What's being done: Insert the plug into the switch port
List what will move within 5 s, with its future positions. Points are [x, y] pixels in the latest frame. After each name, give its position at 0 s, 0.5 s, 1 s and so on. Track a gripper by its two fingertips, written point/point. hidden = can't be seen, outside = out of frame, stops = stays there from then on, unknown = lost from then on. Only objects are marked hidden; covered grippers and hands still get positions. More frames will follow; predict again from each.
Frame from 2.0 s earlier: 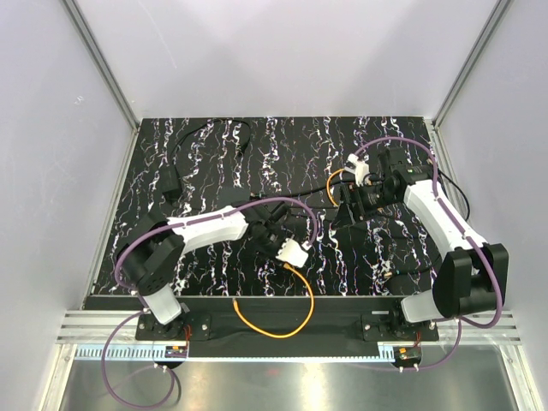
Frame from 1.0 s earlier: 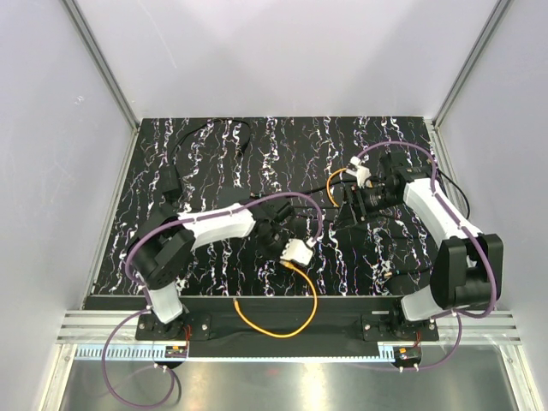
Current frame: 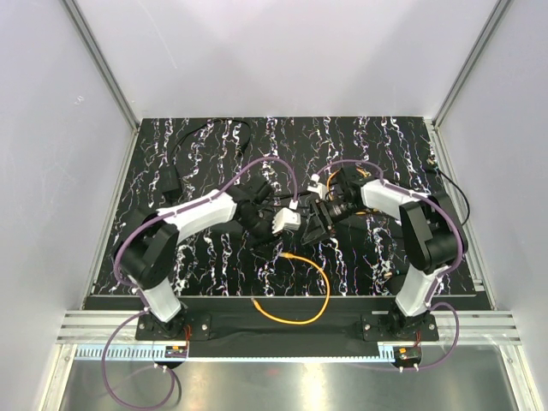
orange ethernet cable: [298, 293] [298, 293] [300, 288] [307, 281] [319, 271] [333, 252] [343, 211] [344, 207] [340, 218] [330, 231] [320, 254]
left gripper: [282, 241]/[267, 253] [293, 249]/[285, 260] [293, 244]/[288, 252] [296, 238]/[292, 243] [292, 228]/[289, 236] [274, 210]/[268, 225] [262, 192]/[265, 211] [273, 197]/[275, 209] [276, 197]/[276, 210] [270, 194]/[272, 217] [272, 214]/[271, 235]
right gripper: [301, 240]/[309, 245] [318, 228]/[325, 235] [314, 230]/[322, 238] [313, 230]/[322, 239] [316, 225]/[326, 233] [315, 212]/[322, 218] [327, 190]/[330, 197] [326, 195]/[327, 202] [323, 199]/[324, 206] [316, 206]/[317, 213] [304, 226]/[303, 234]

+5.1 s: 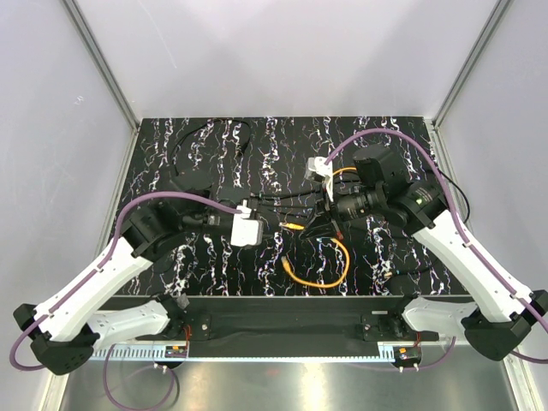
orange ethernet cable: [319, 258] [318, 257] [318, 254] [321, 258] [329, 266] [331, 264] [333, 262] [318, 265] [285, 269] [266, 257] [261, 247]
left gripper: [272, 217]/[271, 238] [281, 216]/[278, 235] [285, 215]/[282, 231] [288, 223]/[288, 229] [290, 230]/[289, 235] [291, 229]/[290, 234] [291, 228]/[290, 233] [269, 215]/[265, 221] [228, 194]/[217, 203] [222, 197]/[208, 204] [222, 198]/[206, 203]
right gripper: [302, 229]/[301, 237] [301, 227]/[298, 235] [301, 227]/[298, 235] [304, 219]/[300, 238] [316, 204]/[318, 227] [305, 217]/[306, 235] [300, 224]/[300, 237] [293, 228]/[295, 235] [278, 229]/[282, 235] [267, 221]/[272, 227] [262, 213]/[267, 218]

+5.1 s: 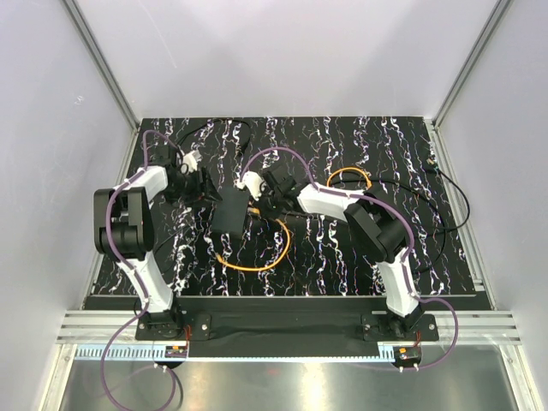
orange ethernet cable: [259, 244] [258, 244] [258, 243] [258, 243] [259, 242] [257, 239] [255, 237] [259, 239] [268, 242] [275, 242] [275, 242]
left gripper: [222, 199]/[205, 203] [223, 196]/[208, 203] [227, 198]/[210, 205] [226, 198]/[210, 204] [225, 197]/[211, 201] [226, 196]/[212, 200] [227, 195]/[213, 200] [230, 197]/[215, 200] [233, 198]/[217, 201] [232, 189]/[219, 193] [230, 174]/[223, 178]
right gripper: [261, 211]/[265, 216] [260, 210]/[264, 216] [257, 209]/[261, 215] [257, 209]/[261, 215] [259, 208]/[263, 213] [259, 207]/[263, 212] [259, 206]/[263, 212] [256, 205]/[263, 214] [259, 199]/[269, 211] [299, 185]/[309, 194] [373, 175]/[382, 181]

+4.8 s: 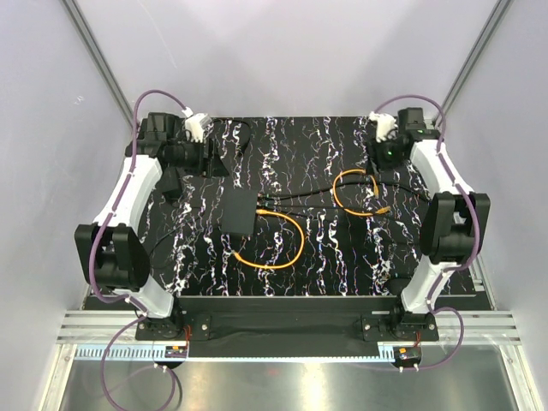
orange ethernet cable: [360, 194] [360, 194] [359, 194] [359, 194] [357, 155] [351, 156] [337, 189] [318, 217] [309, 234] [304, 247] [301, 244]
left gripper: [229, 172]/[223, 176] [232, 179]/[223, 182] [233, 178]/[225, 181] [234, 178]/[226, 181] [234, 169]/[226, 175] [240, 160]/[239, 168] [261, 161]/[260, 180] [289, 168]/[280, 203] [301, 178]/[294, 207] [304, 191]/[300, 205] [303, 198]/[302, 204]
right gripper: [366, 170]/[375, 176] [387, 187]/[395, 193] [382, 185]/[390, 192] [376, 181]/[381, 186] [380, 145]/[385, 149] [376, 138]/[380, 142] [358, 158]/[361, 163] [337, 177]/[338, 182] [314, 190]/[315, 196] [304, 183]/[307, 205] [305, 181]/[307, 207]

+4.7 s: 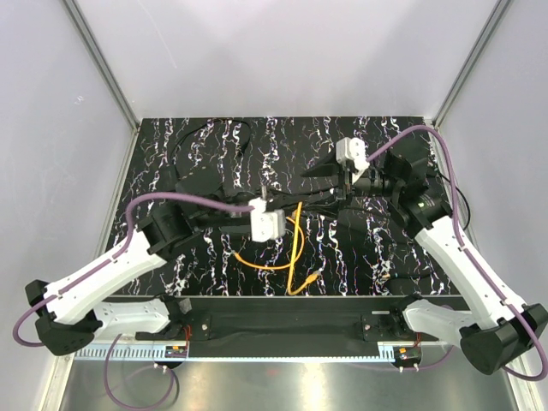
orange ethernet cable: [301, 252] [300, 237] [301, 227] [299, 222] [291, 214] [287, 211] [287, 210] [289, 220] [292, 239] [291, 243] [292, 247]
left gripper: [304, 198]/[302, 204] [303, 199]/[301, 205] [302, 199]/[301, 206] [287, 197]/[285, 210] [262, 197]/[260, 217] [261, 201]/[266, 221] [260, 204]/[264, 218] [262, 210]/[262, 215] [275, 217]/[273, 223] [283, 220]/[281, 227] [285, 222]/[283, 229]
right gripper: [301, 176]/[305, 208] [309, 186]/[310, 206] [309, 197]/[307, 208] [301, 204]/[299, 213] [304, 205]/[301, 214] [305, 203]/[302, 212] [305, 201]/[302, 215] [303, 192]/[301, 211] [295, 195]/[296, 210] [286, 215]/[292, 226] [288, 219]/[295, 227]

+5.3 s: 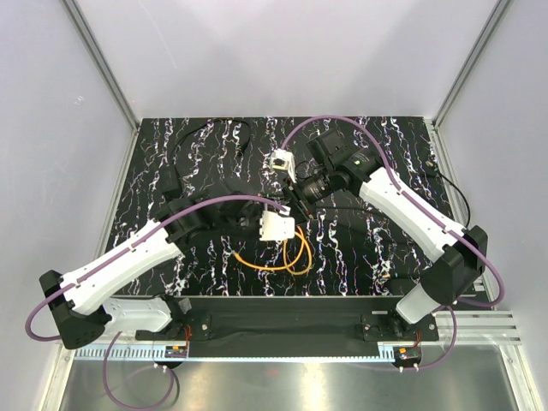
orange ethernet cable: [294, 247] [288, 247] [288, 249] [288, 247] [288, 245] [288, 243] [287, 242] [287, 241] [286, 243] [286, 252] [285, 261]
left gripper: [286, 223]/[284, 229] [278, 221]/[277, 235] [244, 208]/[252, 226] [250, 213]/[256, 226] [258, 218]/[260, 225] [264, 221]/[265, 226] [265, 220]/[266, 226] [266, 219]/[266, 225] [263, 216]/[263, 222] [253, 206]/[250, 212] [242, 195]/[238, 202]
right gripper: [289, 221]/[295, 227] [287, 225]/[292, 230] [283, 229]/[286, 235] [283, 228]/[286, 232] [283, 226]/[286, 230] [282, 224]/[285, 228] [282, 222]/[285, 227] [282, 220]/[284, 226] [283, 221]/[286, 227] [287, 226]/[291, 232] [291, 231]/[295, 237]

